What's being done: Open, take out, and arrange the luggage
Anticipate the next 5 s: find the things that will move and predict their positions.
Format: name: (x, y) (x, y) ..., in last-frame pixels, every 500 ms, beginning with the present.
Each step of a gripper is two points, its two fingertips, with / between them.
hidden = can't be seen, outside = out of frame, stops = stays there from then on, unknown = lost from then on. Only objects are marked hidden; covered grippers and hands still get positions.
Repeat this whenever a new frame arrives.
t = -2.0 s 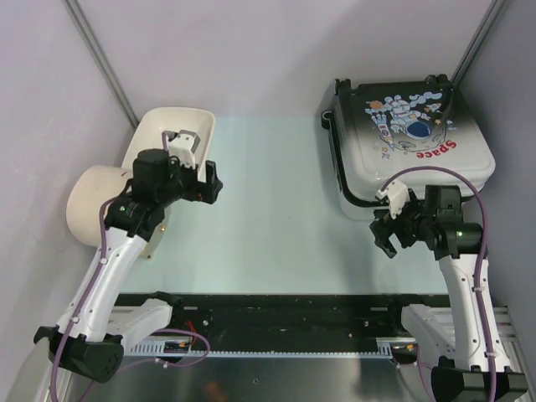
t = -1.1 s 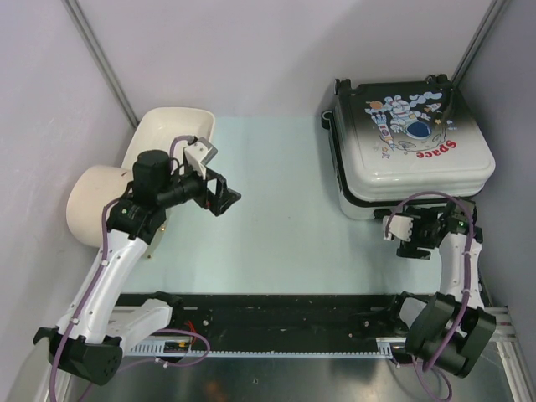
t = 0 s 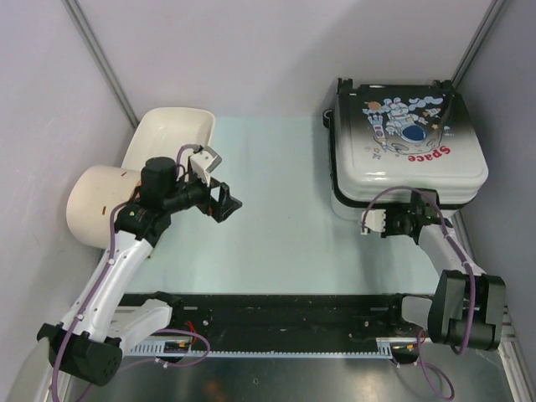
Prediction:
space-print hard-shell suitcase: (405, 150) (376, 159) (366, 162) (359, 164) (347, 163) (328, 156) (317, 152) stops
robot's left gripper: (221, 184)/(241, 202) (219, 184)/(241, 197) (219, 185)/(243, 186) (265, 216)/(285, 218) (272, 205)/(290, 202) (234, 191)/(252, 183) (227, 186)/(245, 178) (227, 182)/(245, 174) (226, 183)/(243, 174) stops
robot's right gripper: (383, 218)/(383, 218) (322, 221)/(323, 218) (266, 199)/(282, 173) (408, 170)/(434, 161) (393, 227)/(403, 216) (303, 232)/(308, 216) (357, 207)/(372, 198) (360, 223)/(370, 220) (354, 218)/(362, 214) (356, 208)/(362, 206) (362, 205)/(362, 205)

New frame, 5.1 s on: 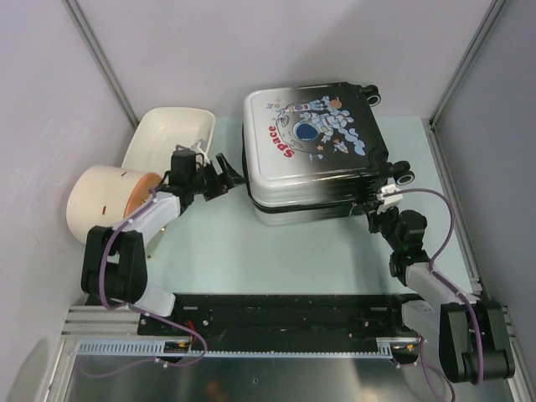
space-print hard-shell suitcase: (317, 152) (317, 152) (317, 152) (317, 152) (317, 152) (317, 152) (317, 152) (320, 149) (322, 144) (322, 141) (322, 138)
robot's left gripper: (227, 189)/(244, 180) (235, 184)/(249, 177) (225, 172)/(237, 165) (236, 170)/(248, 166) (231, 171)/(243, 165) (234, 172)/(245, 167) (247, 172)/(248, 172) (251, 162)/(251, 162) (255, 155)/(255, 155) (252, 151)/(256, 151) (231, 133)/(247, 130)
robot's right gripper: (366, 205)/(366, 205) (369, 209)/(369, 209) (370, 208)/(370, 208) (372, 207)/(372, 207) (375, 207)/(375, 207) (376, 207)/(376, 207) (384, 204)/(384, 204) (394, 189)/(394, 189) (391, 165)/(391, 165) (387, 159)/(399, 152) (398, 156)/(411, 157)

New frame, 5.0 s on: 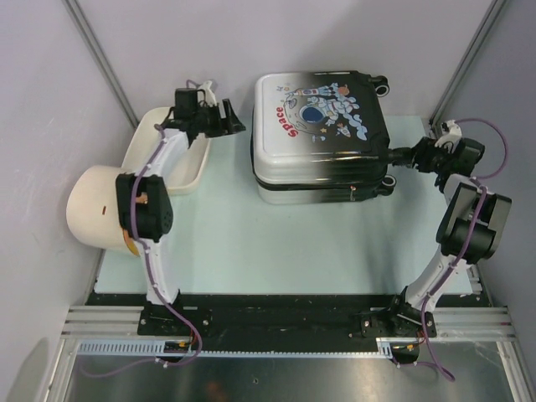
space-print hard-shell suitcase: (322, 138) (316, 144) (311, 150) (309, 150) (312, 148) (312, 148) (307, 147) (301, 147) stops
robot's left gripper: (228, 131)/(245, 128) (228, 170)/(244, 165) (244, 183)/(255, 179) (246, 147)/(255, 138) (235, 138)/(248, 135) (234, 136)/(248, 140) (236, 134)/(249, 138) (236, 135)/(249, 139) (236, 138)/(250, 142) (239, 143)/(252, 154) (296, 184)/(293, 216)
robot's right gripper: (398, 155)/(410, 157) (378, 172)/(382, 178) (358, 200)/(361, 204) (343, 212)/(348, 215) (346, 201)/(358, 197) (335, 201)/(343, 192) (324, 199)/(330, 193) (311, 211)/(318, 206) (308, 208)/(311, 205) (322, 205)/(322, 205) (335, 201)/(335, 201)

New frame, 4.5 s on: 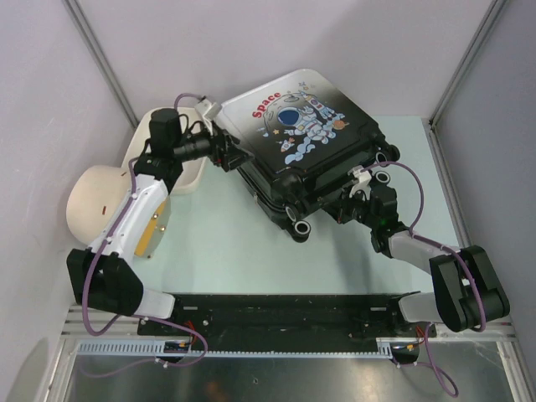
space-print hard-shell suitcase: (301, 147) (301, 147) (301, 147) (301, 146) (300, 146) (298, 145) (293, 142) (290, 140) stops
robot's left gripper: (241, 142)/(254, 155) (299, 187)/(294, 219) (321, 201)/(314, 227) (312, 206)/(308, 222) (301, 196)/(299, 210) (296, 193)/(294, 210) (280, 190)/(277, 205) (268, 187)/(265, 201) (263, 184)/(260, 198) stops
robot's right gripper: (324, 204)/(324, 204) (336, 200)/(336, 200) (352, 190)/(352, 190) (374, 179)/(374, 179) (405, 150)/(405, 150) (391, 158)/(408, 150) (372, 167)/(386, 156) (354, 182)/(365, 178) (350, 182)/(364, 177) (347, 179)/(360, 172) (352, 175)/(352, 175)

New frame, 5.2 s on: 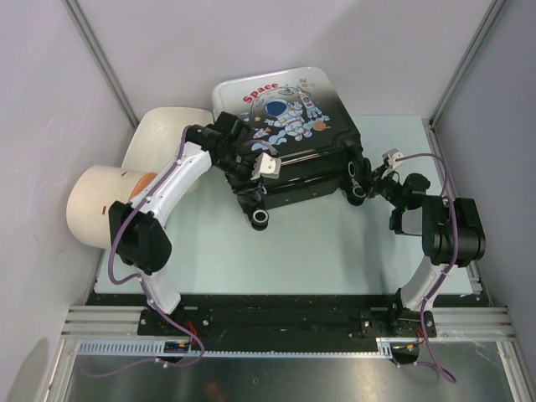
space-print hard-shell suitcase: (289, 139) (289, 139) (289, 139) (289, 139) (289, 139) (289, 139) (290, 142) (290, 156) (287, 164) (280, 160) (289, 153)
robot's left gripper: (262, 184)/(260, 198) (263, 184)/(260, 197) (263, 184)/(260, 197) (268, 185)/(265, 206) (253, 144)/(263, 165) (200, 120)/(220, 114) (221, 118)/(240, 116) (244, 110)/(263, 116) (234, 99)/(256, 110) (208, 162)/(230, 167) (216, 163)/(236, 162)
robot's right gripper: (356, 173)/(356, 173) (361, 156)/(361, 156) (349, 138)/(349, 138) (337, 124)/(341, 121) (366, 112)/(383, 107) (346, 97)/(359, 101) (338, 125)/(347, 130) (341, 168)/(354, 170) (324, 195)/(340, 188) (319, 205)/(331, 194) (368, 139)/(385, 142)

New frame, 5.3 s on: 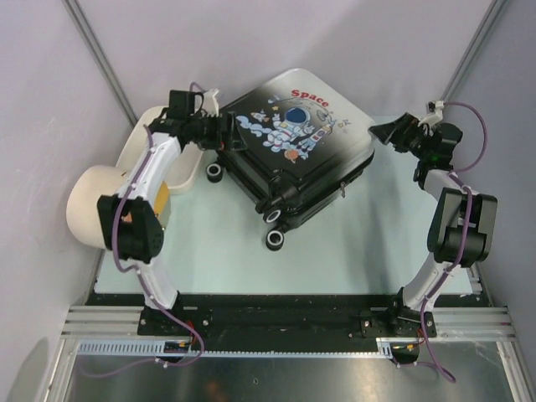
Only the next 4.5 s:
space-print hard-shell suitcase: (296, 147) (306, 143) (307, 142) (307, 142) (307, 143) (306, 144) (305, 145) (304, 142) (304, 140) (303, 137)
robot's left gripper: (227, 146)/(248, 147) (238, 134)/(258, 139) (236, 138)/(256, 153) (227, 157)/(250, 164) (261, 179)/(278, 200) (276, 188)/(290, 210) (272, 193)/(279, 207) (245, 183)/(252, 196) (243, 171)/(248, 184) (243, 170)/(247, 183)
robot's right gripper: (372, 128)/(385, 133) (393, 140)/(413, 141) (344, 212)/(363, 199) (337, 200)/(357, 190) (351, 187)/(351, 187) (352, 189)/(352, 189) (354, 191)/(354, 191) (380, 183)/(380, 183) (380, 157)/(380, 157) (362, 124)/(362, 124)

